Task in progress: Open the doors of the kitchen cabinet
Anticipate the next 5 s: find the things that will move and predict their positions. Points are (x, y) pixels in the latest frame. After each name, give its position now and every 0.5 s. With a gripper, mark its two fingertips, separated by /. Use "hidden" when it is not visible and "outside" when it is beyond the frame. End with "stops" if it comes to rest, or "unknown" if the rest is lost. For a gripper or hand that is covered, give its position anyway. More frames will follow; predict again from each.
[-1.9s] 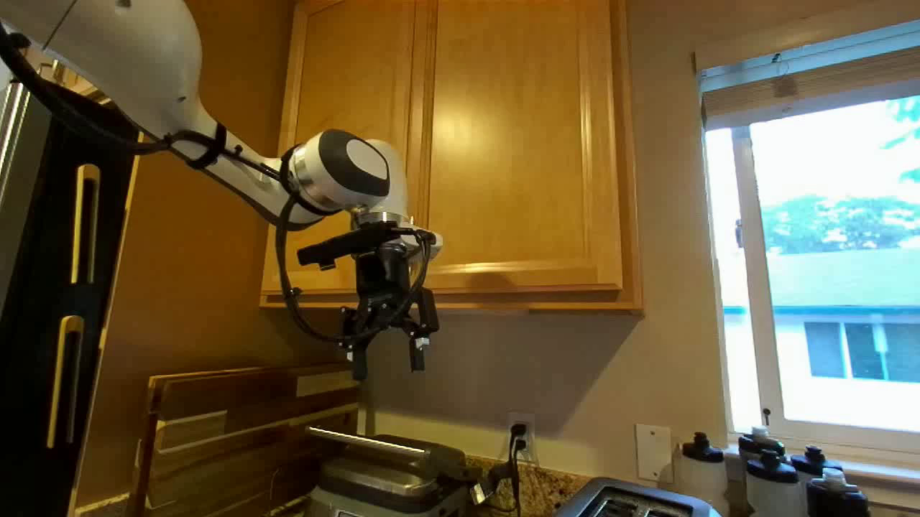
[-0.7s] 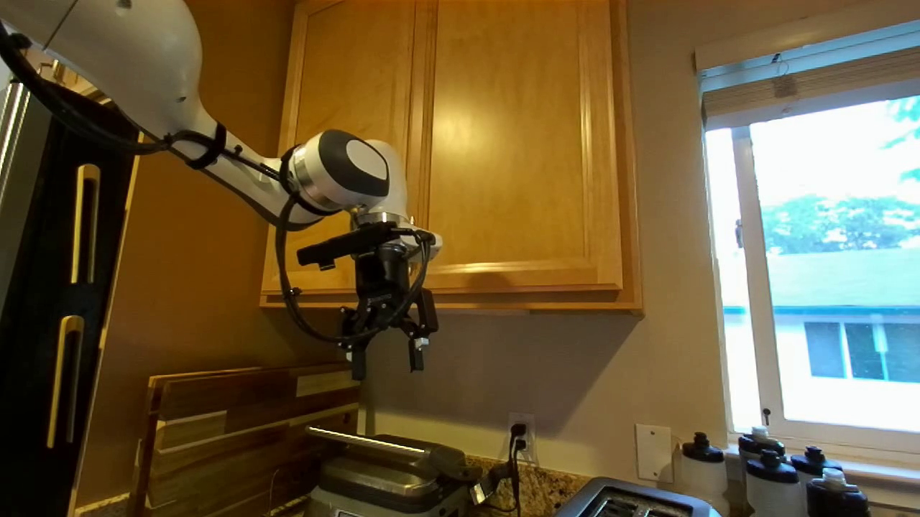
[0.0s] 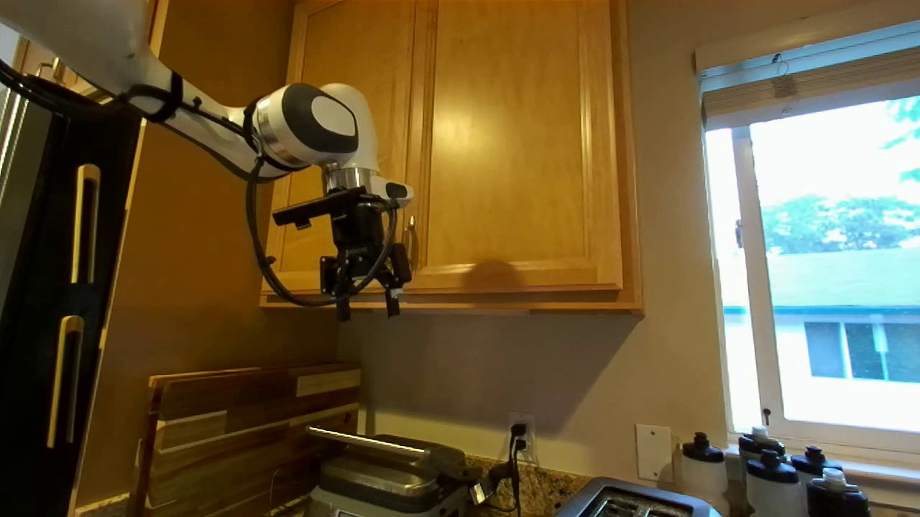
gripper: (393, 316)/(347, 321) (386, 266)/(352, 267) (385, 259)/(352, 260) (392, 256)/(361, 257) (407, 242)/(376, 244) (418, 247)/(388, 249) (418, 250)/(402, 253) (415, 251)/(401, 253) (412, 251)/(403, 253) (411, 251)/(405, 252) (398, 245)/(392, 245)

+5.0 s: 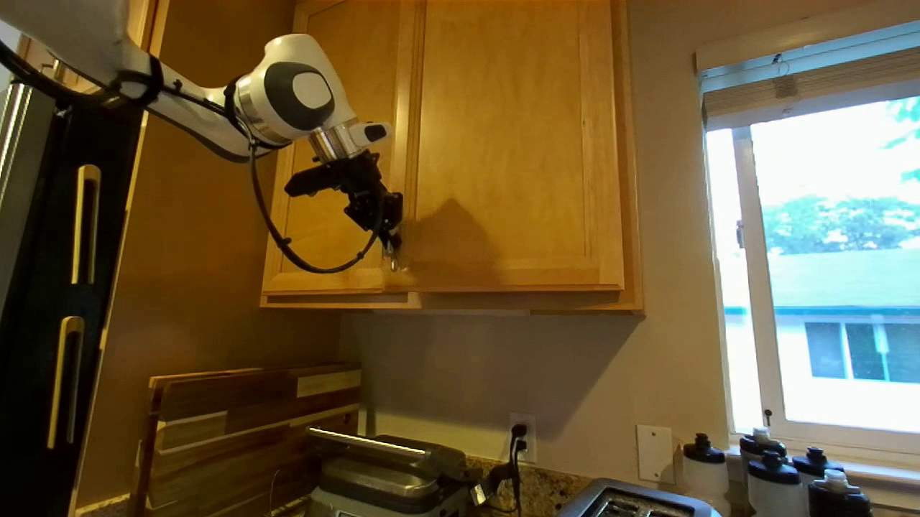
gripper: (398, 245)/(392, 245) (380, 229)/(375, 229) (375, 215)/(372, 217) (361, 222)/(346, 238) (322, 232)/(284, 256) (337, 232)/(297, 248) (359, 235)/(323, 245) (384, 238)/(353, 250) (392, 242)/(365, 259) (384, 237)/(359, 256) (369, 221)/(352, 248)

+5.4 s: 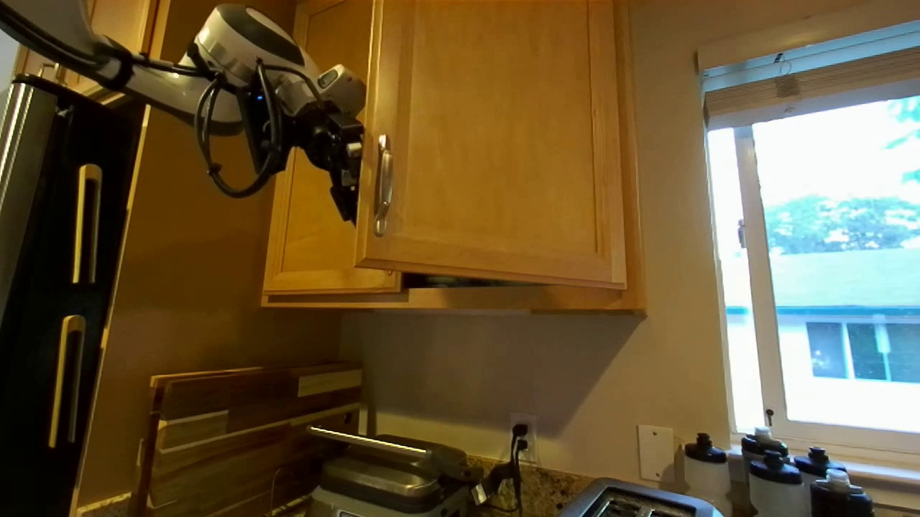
wooden cabinet door: (493, 139) (551, 130) (648, 125) (655, 124) (649, 124) (675, 124) (700, 124) stops
wooden cabinet door: (344, 148) (344, 148) (344, 148) (344, 148) (344, 148) (344, 148) (344, 148) (344, 148) (342, 147) (332, 145) (310, 145)
gripper: (369, 188)/(365, 231) (411, 183)/(400, 231) (418, 233)/(393, 259) (408, 246)/(377, 256) (403, 255)/(371, 258) (400, 256)/(367, 258) (402, 246)/(381, 247) (395, 246)/(385, 247) (392, 246)/(386, 246) (364, 239)/(357, 239) (311, 228)/(306, 229)

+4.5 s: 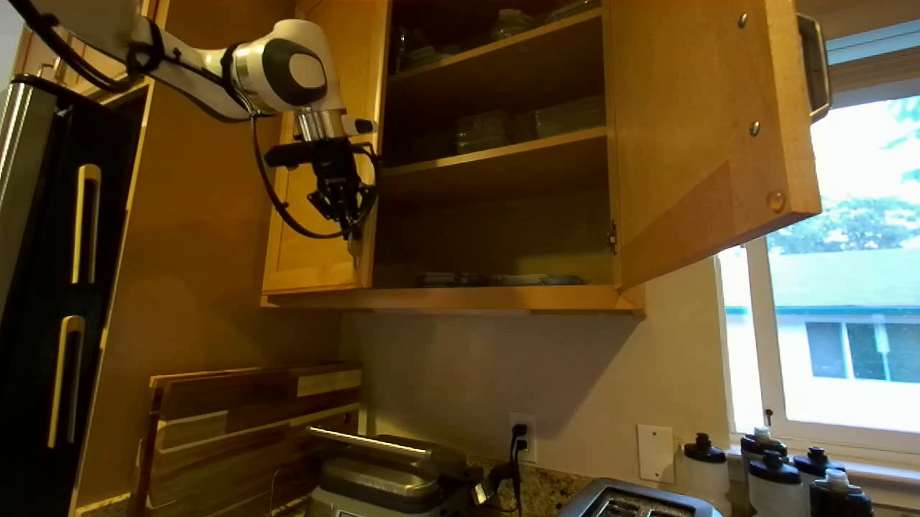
wooden cabinet door: (331, 145) (311, 145) (321, 145) (328, 145) (332, 146) (336, 146) (339, 147) (341, 147) (342, 148) (338, 147) (329, 145)
gripper: (360, 238)/(353, 239) (314, 229)/(310, 229) (397, 238)/(369, 243) (434, 254)/(387, 259) (427, 245)/(379, 247) (419, 247)/(375, 247) (409, 248)/(369, 250) (403, 246)/(366, 250) (404, 247)/(370, 252) (400, 246)/(367, 251) (382, 239)/(347, 242)

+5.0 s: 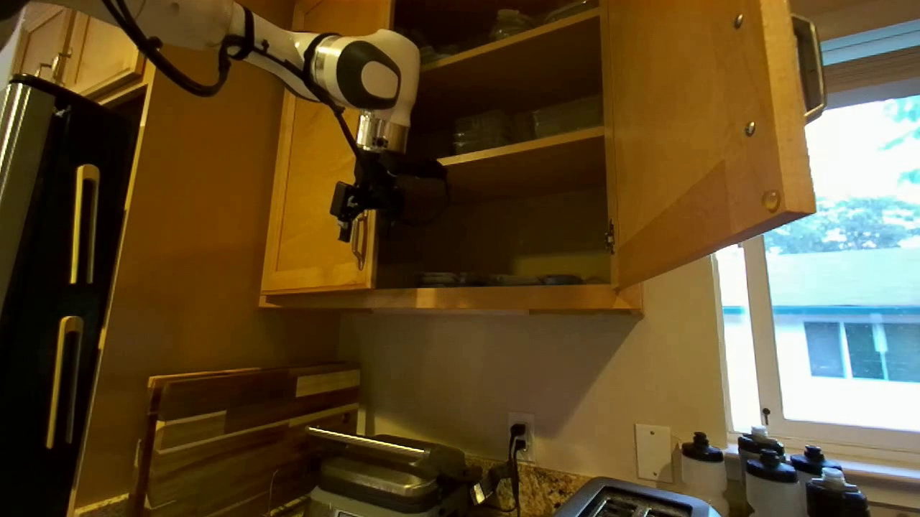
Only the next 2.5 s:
wooden cabinet door: (329, 145) (305, 145) (249, 139) (204, 143) (170, 146) (167, 146)
gripper: (382, 239)/(347, 242) (335, 232)/(296, 226) (243, 228)/(199, 215) (279, 257)/(234, 248) (337, 273)/(289, 268) (378, 289)/(327, 288)

